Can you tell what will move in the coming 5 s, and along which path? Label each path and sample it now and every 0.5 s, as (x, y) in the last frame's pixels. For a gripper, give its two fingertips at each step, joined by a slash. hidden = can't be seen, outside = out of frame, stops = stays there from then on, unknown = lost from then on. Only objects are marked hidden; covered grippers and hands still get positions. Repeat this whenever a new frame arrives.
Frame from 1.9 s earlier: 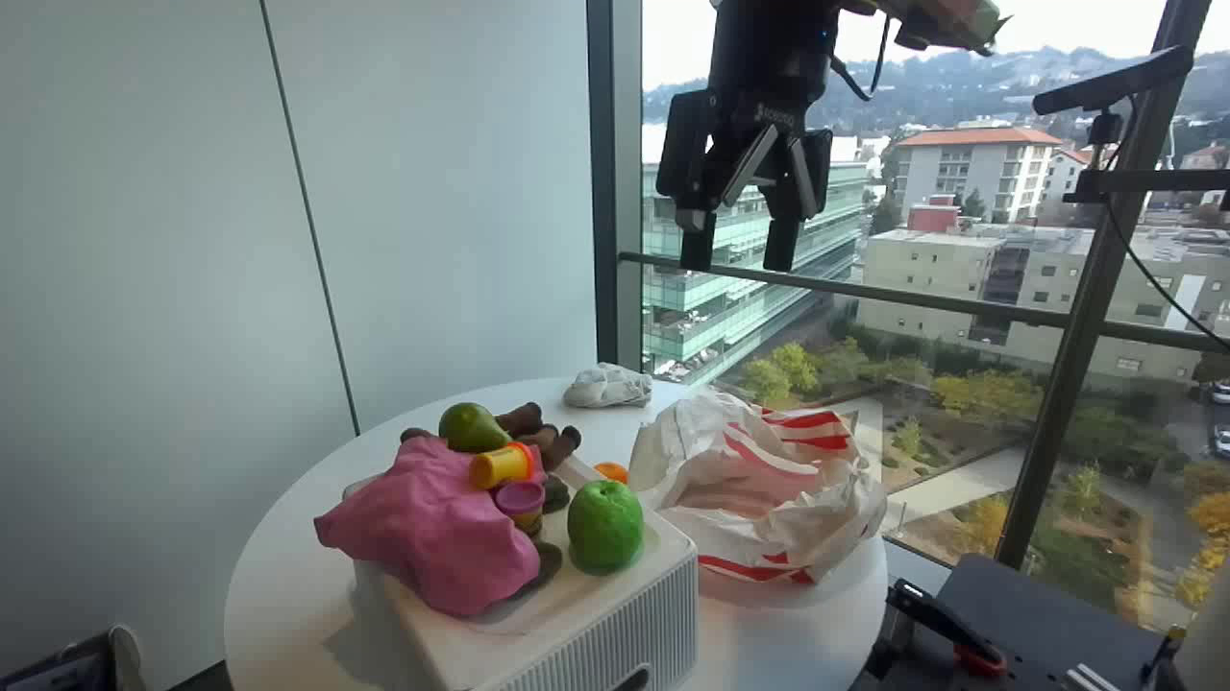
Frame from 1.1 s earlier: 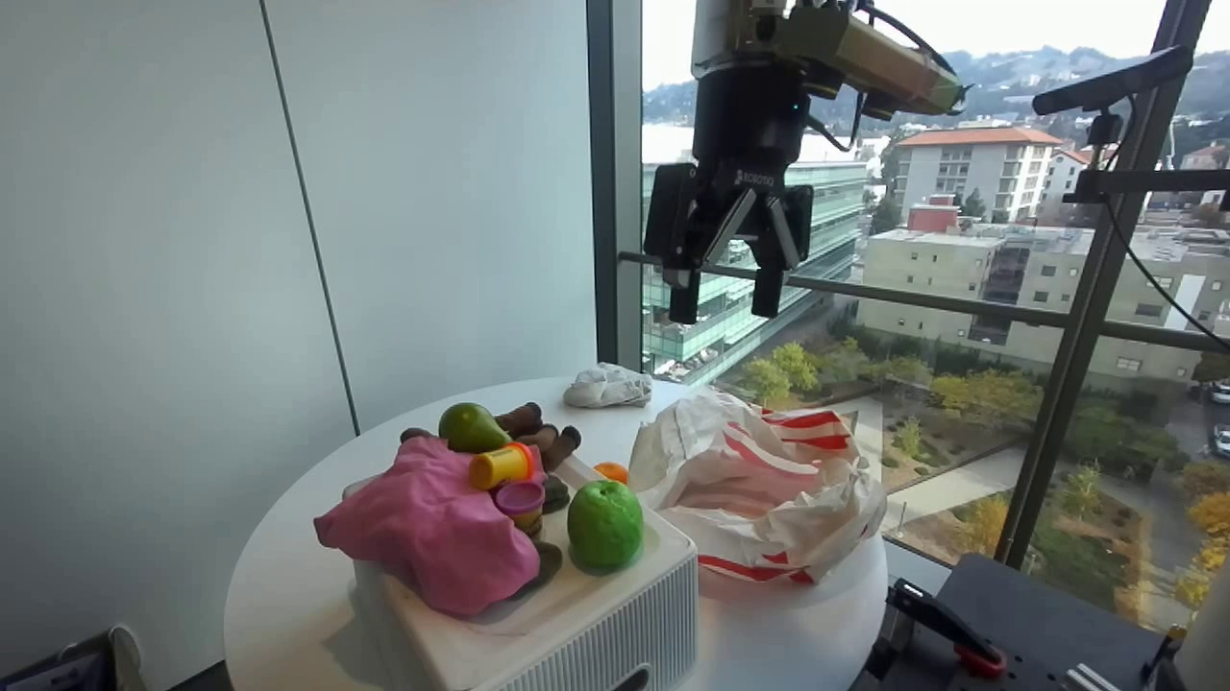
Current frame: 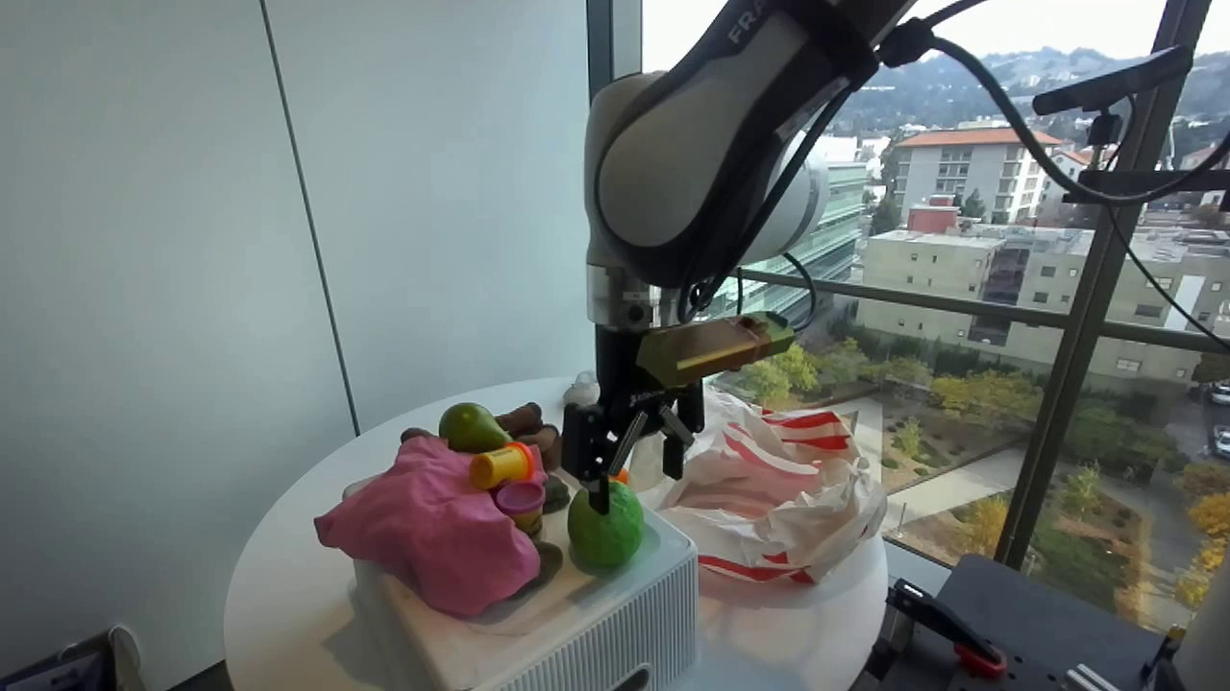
green apple: (605, 524) (608, 524) (609, 514) (637, 459) (723, 432) (768, 462) (769, 510) (772, 506) (763, 500) stops
gripper: (670, 474)/(603, 507) (653, 492)/(590, 530) (636, 502)/(584, 537) (663, 453)/(608, 479) (750, 424)/(695, 446) (798, 452)/(747, 479) (794, 461)/(740, 490) (802, 458)/(744, 490) (713, 397)/(644, 426) (564, 393)/(486, 418) (524, 451)/(456, 482)

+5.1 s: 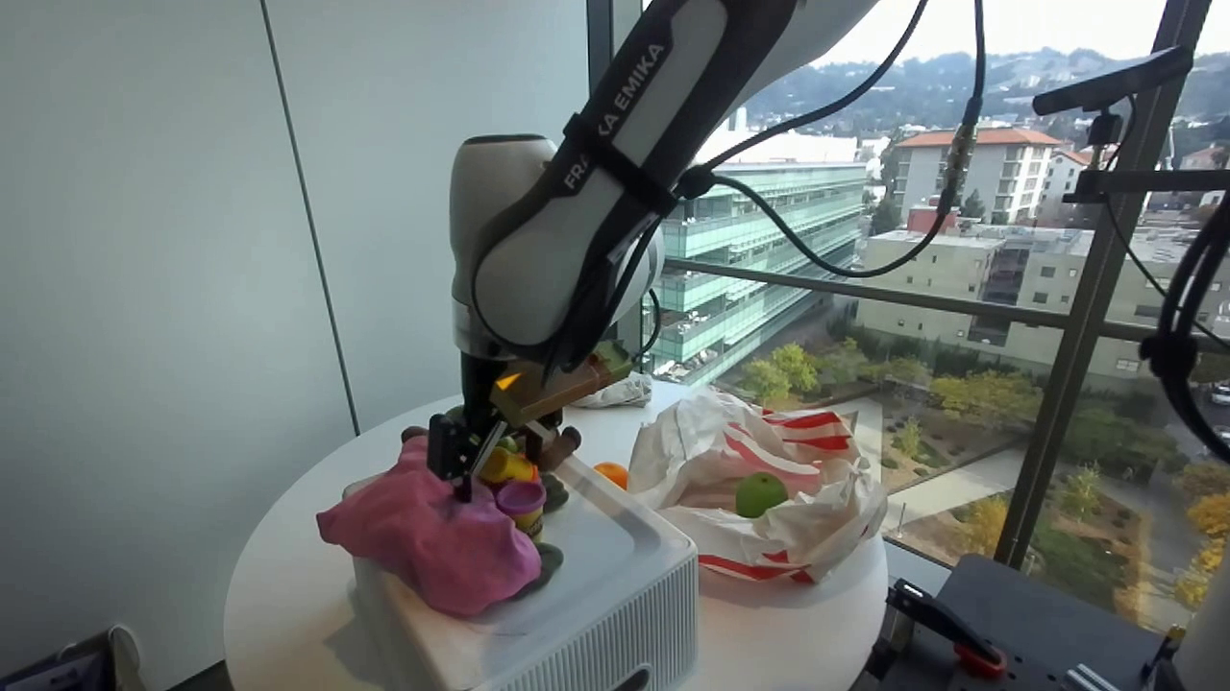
yellow tub with orange lid: (505, 466) (506, 466) (507, 466) (504, 466) (500, 466) (496, 466) (493, 466) (489, 468) (488, 463) (496, 458) (540, 428)
gripper: (529, 461)/(465, 496) (523, 463)/(470, 498) (515, 473)/(496, 487) (524, 466)/(497, 486) (548, 422)/(491, 456) (558, 423)/(500, 454) (543, 431)/(481, 461) (526, 449)/(462, 482) (514, 452)/(457, 487) (509, 462)/(482, 479) (544, 433)/(520, 449)

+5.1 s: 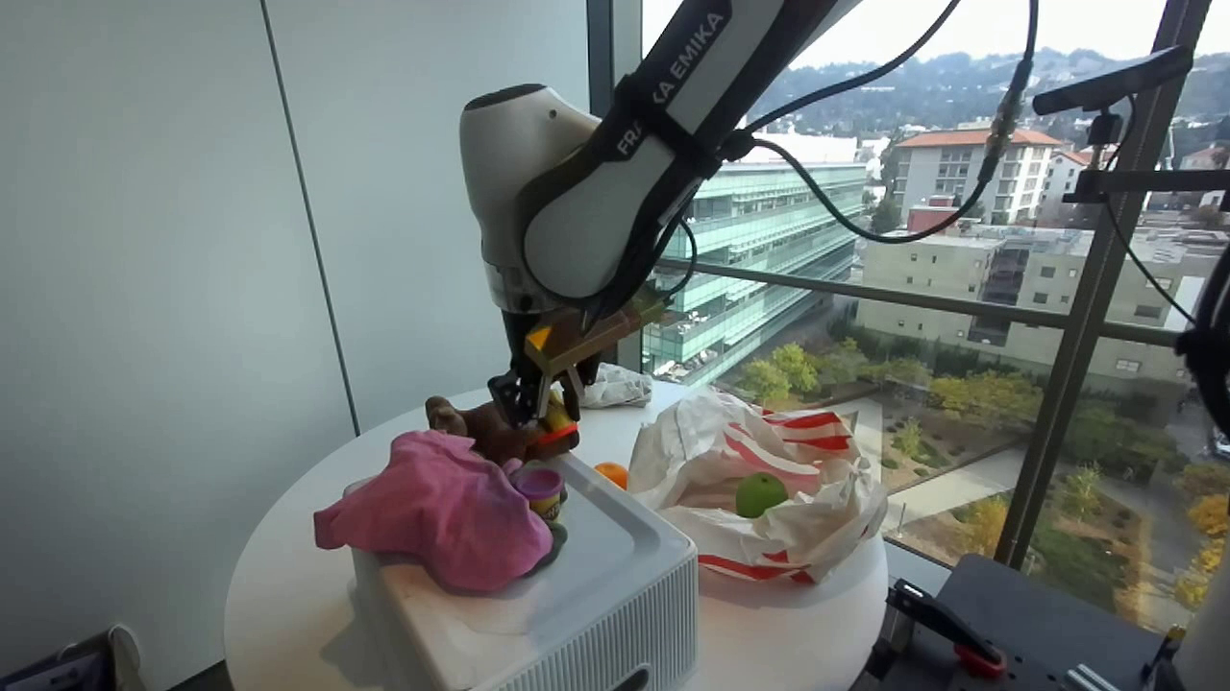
yellow tub with orange lid: (553, 418) (707, 429) (760, 463) (763, 478) hidden hidden hidden hidden hidden hidden hidden
gripper: (570, 417)/(546, 433) (736, 413)/(711, 431) (780, 478)/(757, 494) (785, 472)/(754, 493) (750, 417)/(686, 449) (594, 384)/(512, 416) (460, 454)/(377, 499) (440, 499)/(390, 562) (421, 504)/(404, 531) (430, 475)/(422, 483) (454, 360)/(442, 365)

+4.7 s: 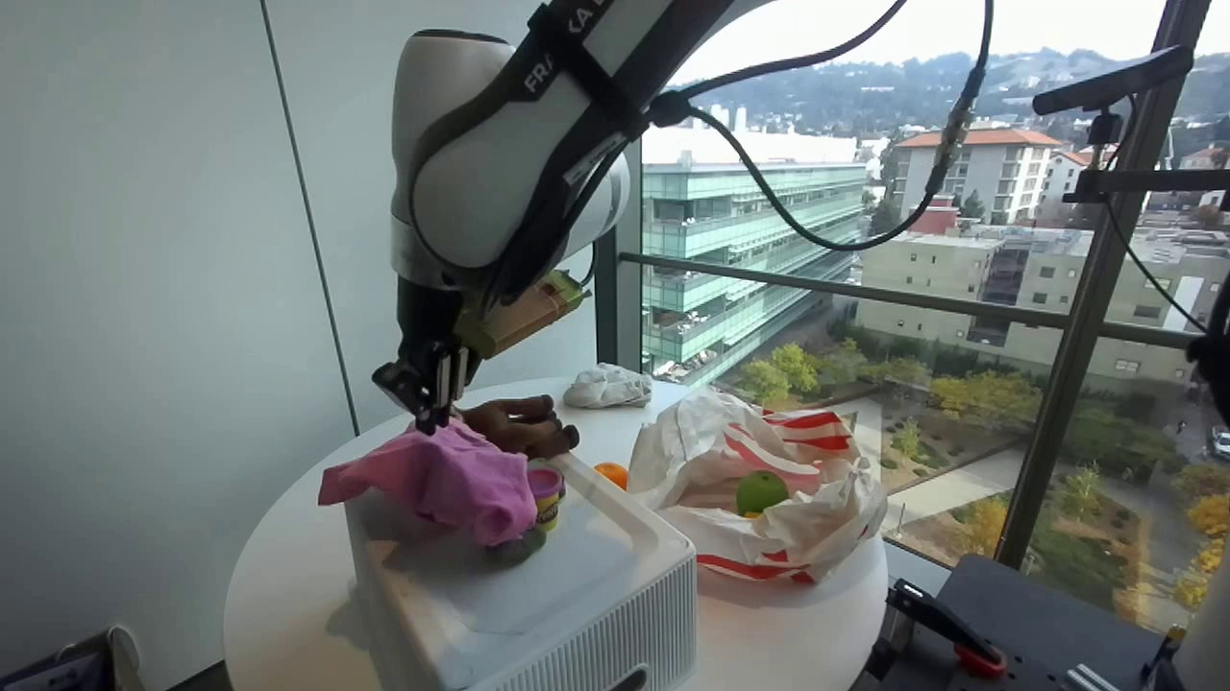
pink cloth: (436, 480) (432, 499) (432, 500) (431, 501) (441, 475) (450, 442) (471, 311) (591, 260) (757, 341) (832, 433) (793, 446)
dark green plush toy: (504, 518) (504, 516) (504, 517) (507, 518) (509, 488) (512, 453) (529, 348) (644, 304) (822, 371) (900, 459) (852, 464)
green pear: hidden hidden hidden hidden hidden hidden (458, 468) (472, 467) (448, 470) (421, 468) (415, 464)
gripper: (437, 424)/(426, 432) (469, 349)/(457, 353) (482, 433)/(439, 462) (501, 467)/(458, 511) (487, 478)/(470, 495) (486, 424)/(477, 430) (501, 292)/(490, 293) (628, 243)/(617, 244) (792, 309)/(780, 314) (859, 410)/(848, 416) (819, 430)/(811, 436)

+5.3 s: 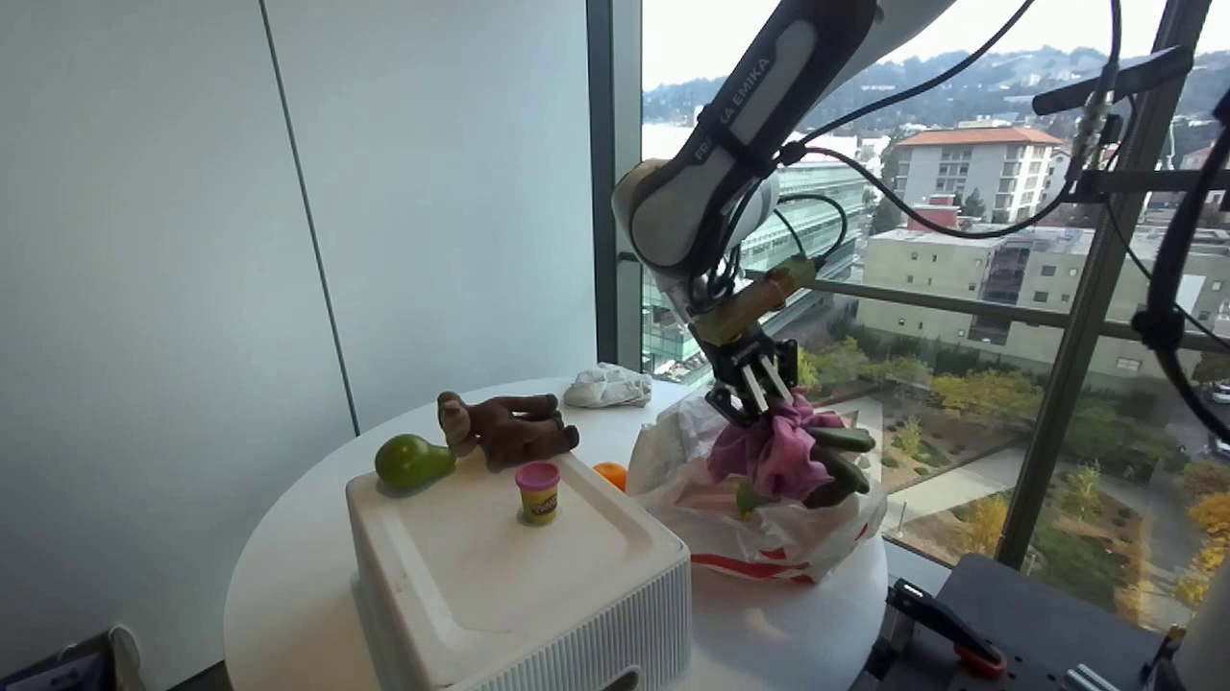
pink cloth: (773, 453) (731, 478) (727, 475) (728, 495) (723, 499) stops
dark green plush toy: (826, 466) (792, 492) (771, 485) (770, 503) (764, 509) stops
gripper: (792, 425)/(785, 432) (749, 455)/(742, 461) (743, 449)/(737, 454) (736, 465)/(730, 471) (748, 494)/(735, 506) (743, 391)/(704, 431) (616, 348)/(551, 383) (538, 398)/(469, 426) (541, 446)/(474, 477) (555, 460)/(491, 492) (560, 472)/(513, 499)

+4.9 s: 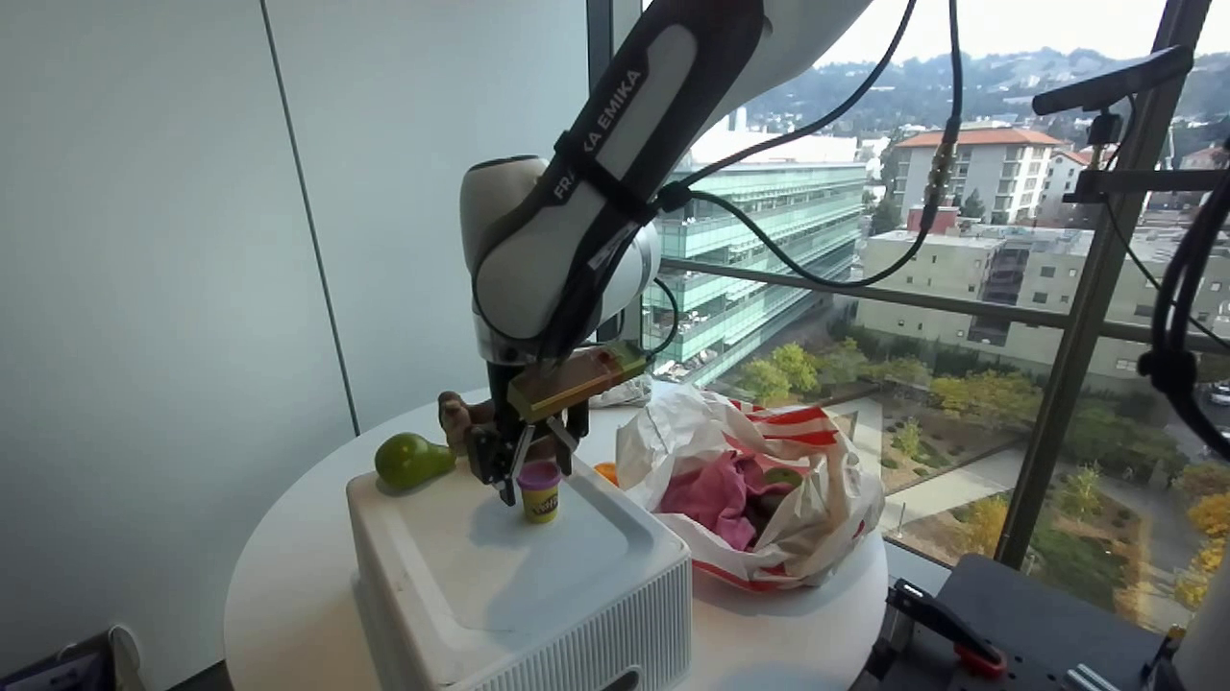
yellow tub with purple lid: (538, 491) (563, 448) (615, 444) (682, 460) (748, 476) stops
brown plush animal: (507, 430) (507, 430) (507, 430) (507, 430) (507, 430) (506, 430) (505, 430) (504, 430) (500, 428) (508, 421) (544, 390)
gripper: (562, 470)/(510, 500) (562, 453)/(531, 471) (666, 381)/(637, 397) (773, 434)/(744, 449) (773, 436)/(725, 457) (689, 350)/(628, 370) (591, 378)/(532, 398) (552, 417)/(496, 431) (532, 443)/(492, 453) (508, 450)/(499, 451) (558, 396)/(553, 397)

